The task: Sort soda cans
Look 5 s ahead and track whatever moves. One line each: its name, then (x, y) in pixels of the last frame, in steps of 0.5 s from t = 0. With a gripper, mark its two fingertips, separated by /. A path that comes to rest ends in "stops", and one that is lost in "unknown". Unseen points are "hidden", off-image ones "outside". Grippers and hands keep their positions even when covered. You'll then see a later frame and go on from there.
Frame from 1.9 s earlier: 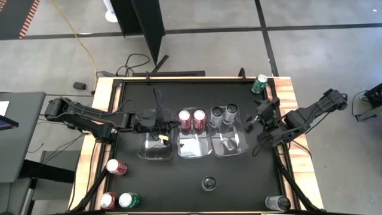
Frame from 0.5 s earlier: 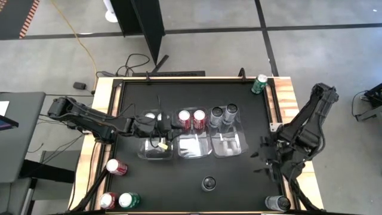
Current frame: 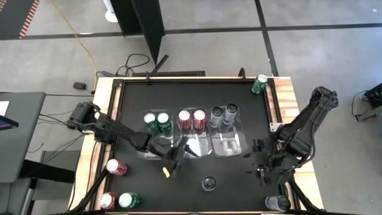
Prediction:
silver soda can: (208, 184) (208, 184) (208, 184) (208, 184) (208, 184) (208, 183) (210, 177) (213, 172) (219, 151) (223, 131) (221, 129)
left gripper: (199, 157)/(191, 170) (199, 166)/(193, 178) (197, 170)/(190, 182) stops
right gripper: (242, 156)/(245, 172) (235, 162)/(238, 177) (215, 174)/(220, 190) (205, 175)/(211, 192) (203, 175)/(208, 192) (202, 174)/(206, 191) (205, 169)/(209, 185) (208, 165)/(211, 180) (214, 147)/(218, 160) (218, 128)/(223, 141) (216, 126)/(220, 138)

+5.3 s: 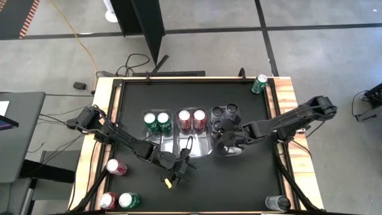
right gripper: (214, 125)/(218, 138) (212, 124)/(215, 137) (212, 124)/(215, 137) (211, 124)/(215, 137) (212, 124)/(215, 137) (213, 124)/(216, 137) (213, 123)/(216, 138) (212, 122)/(215, 140) (213, 125)/(216, 143) (226, 135)/(229, 153) (240, 144)/(242, 163)

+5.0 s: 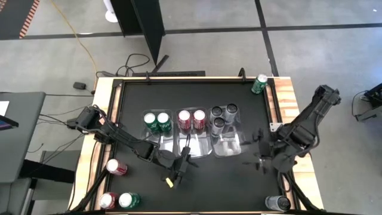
left gripper: (199, 167)/(192, 180) (203, 158)/(198, 172) (203, 153)/(200, 167) (203, 148)/(203, 162) (203, 145)/(203, 159) (203, 144)/(204, 158) (203, 146)/(204, 160) (203, 150)/(203, 164) (202, 154)/(202, 168) (201, 157)/(200, 172) (201, 159)/(199, 173)
right gripper: (240, 144)/(242, 163) (260, 162)/(266, 179) (268, 178)/(272, 196) (275, 192)/(277, 210) (274, 191)/(276, 210) (263, 189)/(265, 209) (267, 192)/(269, 211) (269, 194)/(271, 212) (268, 195)/(270, 212) stops

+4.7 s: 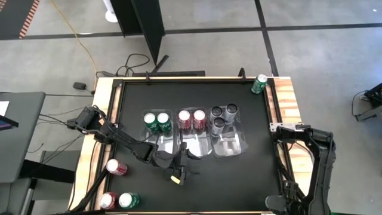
silver soda can: (278, 203) (276, 203) (268, 200) (242, 180) (229, 148) (242, 134) (234, 135) (228, 132) stops
left gripper: (201, 159)/(199, 173) (201, 159)/(199, 174) (200, 159)/(199, 174) (200, 157)/(199, 171) (199, 152)/(198, 167) (194, 148)/(193, 163) (189, 140)/(188, 155) (182, 133)/(182, 149) (180, 132)/(182, 148) stops
right gripper: (268, 196)/(269, 210) (267, 196)/(268, 210) (259, 193)/(261, 208) (236, 174)/(238, 188) (224, 142)/(227, 155) (236, 131)/(243, 141) (228, 136)/(239, 140) (222, 135)/(233, 137) stops

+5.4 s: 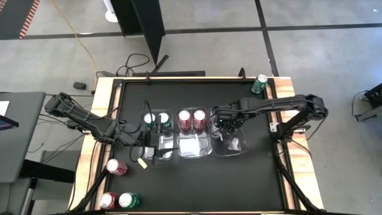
left gripper: (178, 131)/(180, 148) (178, 131)/(180, 148) (178, 131)/(180, 148) (178, 131)/(180, 148) (178, 131)/(180, 148) (178, 131)/(180, 148) (178, 131)/(180, 148) (178, 131)/(179, 148) (176, 130)/(177, 146) (171, 127)/(172, 145) (164, 125)/(165, 143)
right gripper: (222, 132)/(235, 134) (222, 130)/(235, 132) (222, 130)/(235, 132) (223, 130)/(235, 132) (222, 130)/(237, 132) (221, 128)/(239, 130) (222, 126)/(240, 128) (224, 119)/(242, 122) (231, 101)/(248, 105) (242, 80)/(258, 83) (249, 74)/(266, 76)

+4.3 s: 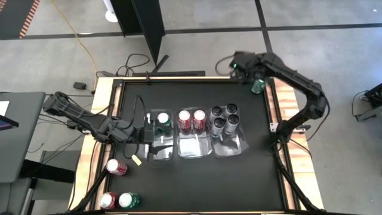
left gripper: (173, 128)/(174, 146) (167, 126)/(168, 143) (160, 124)/(160, 141) (152, 122)/(150, 138) (148, 122)/(146, 137) (147, 122)/(146, 137) stops
right gripper: (239, 82)/(255, 85) (246, 76)/(263, 79) (250, 75)/(267, 77) (249, 79)/(266, 81) (249, 82)/(266, 85) (249, 85)/(266, 88) (249, 86)/(266, 89) (249, 87)/(266, 90) (250, 87)/(266, 91) stops

